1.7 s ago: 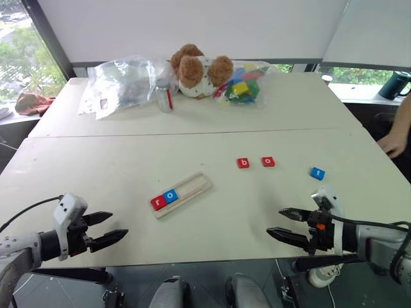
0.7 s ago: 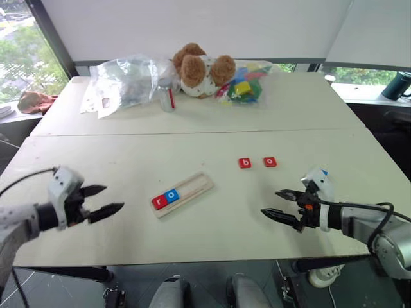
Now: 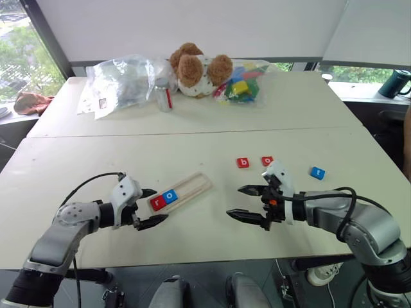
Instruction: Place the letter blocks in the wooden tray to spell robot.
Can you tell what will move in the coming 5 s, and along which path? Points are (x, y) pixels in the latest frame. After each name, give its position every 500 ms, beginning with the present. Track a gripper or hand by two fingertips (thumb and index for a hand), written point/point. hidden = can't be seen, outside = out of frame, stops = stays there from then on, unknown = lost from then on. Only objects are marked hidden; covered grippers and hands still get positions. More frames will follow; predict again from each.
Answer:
wooden tray: (180, 195) (193, 192) (205, 189) (215, 190) stops
red letter r block: (159, 203) (170, 196) (182, 190) (191, 188) stops
blue letter o block: (170, 196) (182, 192) (195, 188) (204, 188) stops
red letter b block: (243, 163) (243, 163) (243, 163) (243, 163) (243, 163) (242, 162) (242, 161) (260, 164) (273, 181) (273, 192) (273, 192)
left gripper: (157, 192)/(169, 215) (170, 187)/(178, 209) (184, 181)/(188, 204) (193, 180)/(195, 203) (180, 176)/(182, 202) (155, 167)/(162, 194) (153, 158)/(164, 184) (165, 164)/(174, 191) (181, 169)/(184, 199) (184, 174)/(184, 205) (180, 180)/(179, 213)
right gripper: (238, 189)/(226, 212) (256, 184)/(241, 203) (274, 179)/(255, 194) (281, 174)/(260, 186) (268, 166)/(244, 175) (253, 160)/(227, 165) (253, 160)/(233, 163) (268, 163)/(254, 166) (282, 180)/(261, 181) (282, 186)/(265, 195) (280, 181)/(274, 204)
human hand: outside outside outside outside (392, 148)/(395, 153) (380, 143)/(383, 150) (370, 136)/(375, 143) (369, 133)/(375, 140) (374, 138)/(379, 146) outside outside

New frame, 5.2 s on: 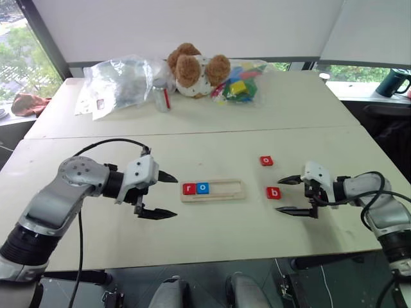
red letter b block: (273, 193) (275, 193) (224, 182) (220, 184) (216, 185) (213, 186) (213, 185) (213, 185) (214, 188) stops
left gripper: (179, 182)/(178, 214) (171, 180)/(173, 212) (161, 178)/(166, 207) (163, 177)/(168, 206) (164, 177)/(170, 205) (165, 176)/(171, 205) (166, 176)/(172, 204) (167, 174)/(172, 202) (168, 176)/(174, 203) (172, 176)/(177, 203) (178, 174)/(183, 202)
right gripper: (277, 182)/(275, 209) (272, 187)/(271, 200) (222, 176)/(222, 189) (217, 177)/(219, 190) (213, 179)/(215, 192) (210, 180)/(211, 193) (208, 174)/(210, 200) (209, 177)/(212, 203) (210, 177)/(212, 202) (226, 161)/(222, 182) (244, 160)/(236, 173)
human hand: outside outside outside (367, 128)/(371, 137) (365, 127)/(370, 135) (357, 118)/(363, 127) (350, 108)/(355, 117) (350, 108)/(355, 117) (351, 108)/(356, 117) (352, 110)/(357, 118) (354, 113)/(358, 121)

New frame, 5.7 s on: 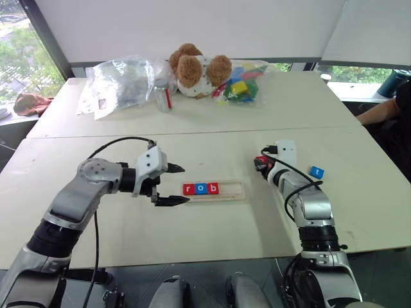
red letter o block: (262, 161) (266, 173) (270, 189) (271, 189) (271, 189) (246, 176) (230, 181) (226, 186) (224, 187) (224, 190) (226, 193)
left gripper: (185, 171)/(190, 200) (190, 171)/(193, 200) (195, 171)/(196, 200) (185, 177)/(185, 208) (178, 185)/(177, 217) (172, 182)/(173, 213) (171, 183)/(173, 212) (173, 182)/(175, 212) (175, 181)/(178, 211) (175, 180)/(179, 209) (177, 180)/(180, 208)
right gripper: (269, 160)/(255, 161) (279, 162)/(261, 165) (290, 164)/(266, 170) (283, 164)/(268, 181) (273, 180)/(270, 200) (248, 169)/(246, 184) (230, 175)/(230, 188) (226, 180)/(226, 193) (224, 180)/(225, 194) (222, 175)/(224, 194) (224, 160)/(225, 186)
human hand: (356, 117)/(360, 125) (356, 117)/(360, 125) (354, 116)/(359, 124) (356, 117)/(361, 124) (356, 117)/(361, 124) (356, 116)/(360, 124) (359, 118)/(364, 126) (367, 112)/(371, 119) (379, 100)/(382, 107) outside outside

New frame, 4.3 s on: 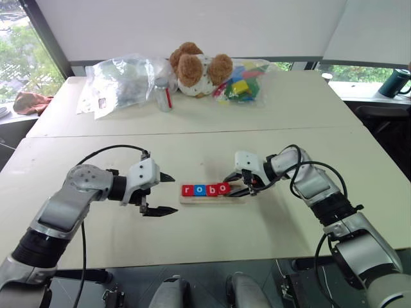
red letter o block: (223, 188) (226, 193) (226, 193) (225, 196) stops
blue letter t block: hidden hidden hidden hidden hidden (315, 172) (315, 172) (310, 175) (298, 181) (286, 188) (287, 190)
left gripper: (175, 180)/(179, 210) (175, 179)/(179, 207) (180, 180)/(183, 209) (180, 179)/(183, 208) (184, 179)/(187, 208) (205, 174)/(207, 205) (206, 175)/(209, 206) (202, 175)/(207, 205) (200, 173)/(204, 202) (197, 171)/(202, 199) (186, 172)/(190, 199)
right gripper: (223, 182)/(224, 195) (220, 165)/(223, 192) (228, 154)/(226, 179) (224, 161)/(224, 186) (237, 139)/(230, 164) (316, 161)/(294, 164) (327, 170)/(301, 167) (318, 174)/(295, 170) (306, 181)/(286, 178) (293, 188)/(277, 186) (286, 154)/(264, 164)

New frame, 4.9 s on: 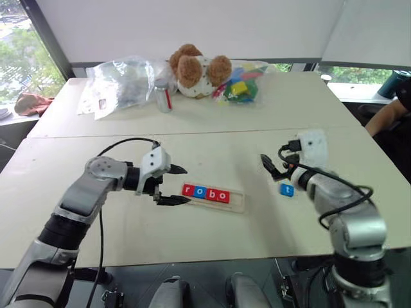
blue letter t block: (287, 190) (287, 190) (288, 190) (283, 189) (255, 194) (240, 198) stops
left gripper: (188, 173)/(191, 200) (179, 169)/(183, 198) (176, 171)/(181, 199) (175, 172)/(180, 199) (176, 173)/(181, 201) (178, 176)/(183, 204) (179, 177)/(184, 205) stops
right gripper: (286, 148)/(261, 154) (283, 178)/(276, 202) (285, 179)/(280, 203) (281, 180)/(277, 198) (254, 187)/(252, 201) (238, 191)/(238, 205) (240, 191)/(239, 206) (238, 192)/(237, 206) (235, 188)/(235, 210) (237, 181)/(234, 208) (239, 178)/(239, 207)
human hand: outside outside (365, 127)/(371, 137) (362, 124)/(370, 135) (365, 124)/(374, 137) (371, 129)/(380, 142) (373, 132)/(384, 147) (374, 132)/(385, 149) stops

